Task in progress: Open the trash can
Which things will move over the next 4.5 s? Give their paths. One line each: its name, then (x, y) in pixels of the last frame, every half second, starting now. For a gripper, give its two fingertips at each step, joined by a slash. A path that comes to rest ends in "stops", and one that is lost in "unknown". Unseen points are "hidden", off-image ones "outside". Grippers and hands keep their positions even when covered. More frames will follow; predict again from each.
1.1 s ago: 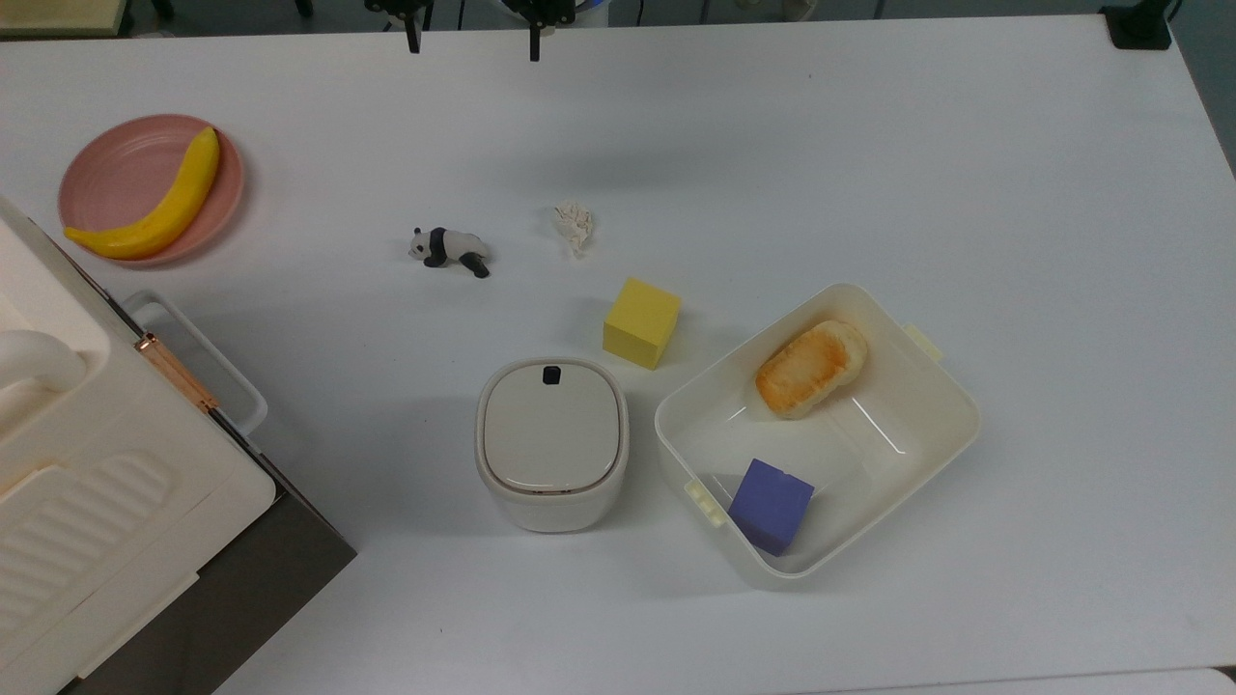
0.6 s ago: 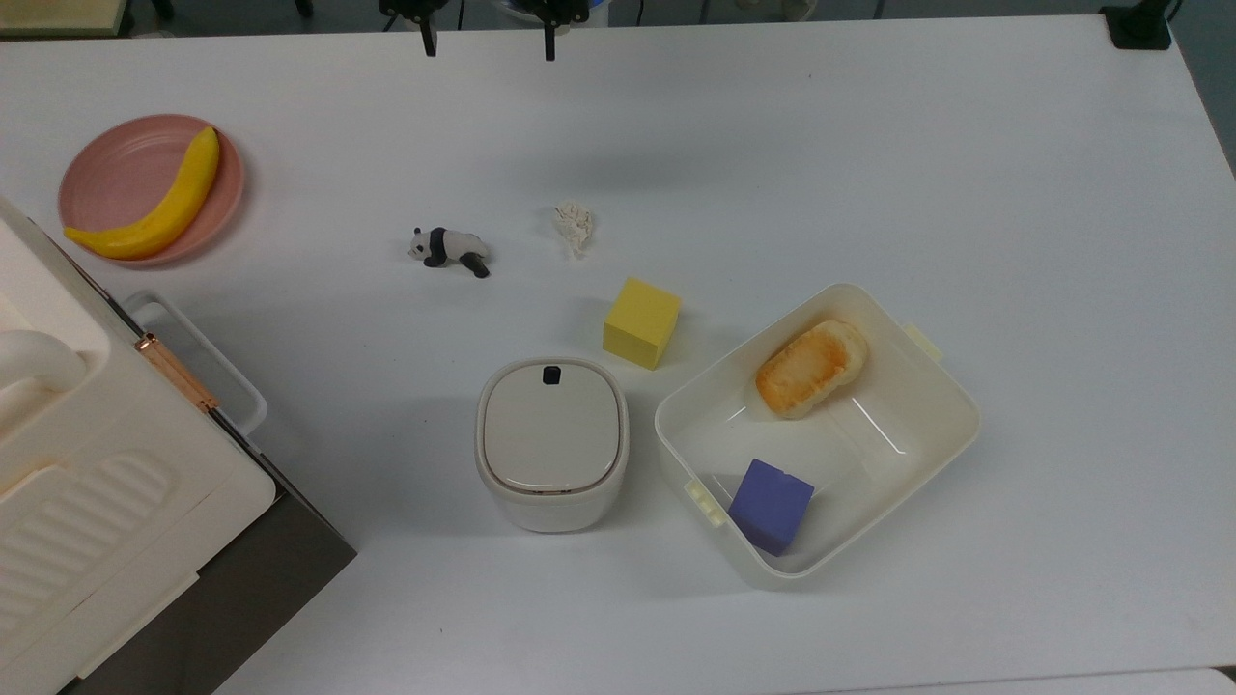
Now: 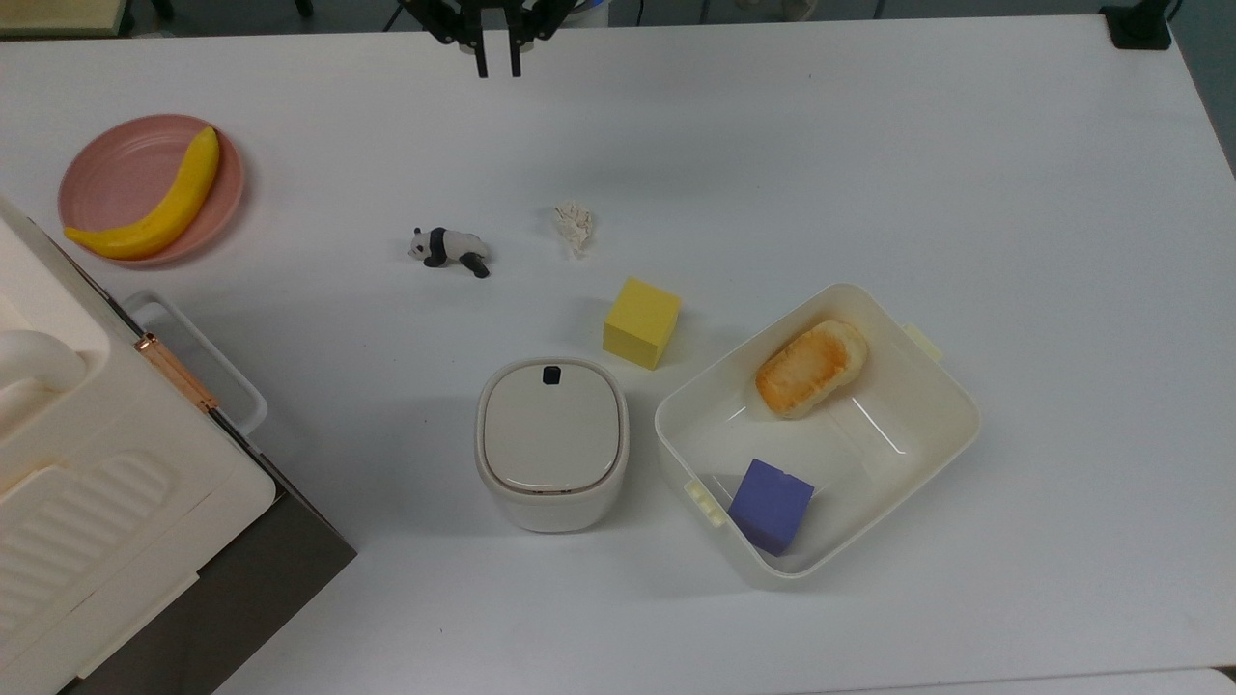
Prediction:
white trash can lid: (552, 425) (552, 425) (552, 425) (552, 425) (552, 425) (552, 425) (552, 436) (550, 454) stops
gripper: (486, 77)/(515, 76) (512, 85)/(513, 84) (528, 156)/(529, 156) (528, 271)/(529, 271) (535, 373)/(536, 373) (565, 402)/(566, 402) (559, 385)/(560, 385) (542, 225)/(543, 225) (507, 86)/(527, 85) (459, 76)/(565, 70)

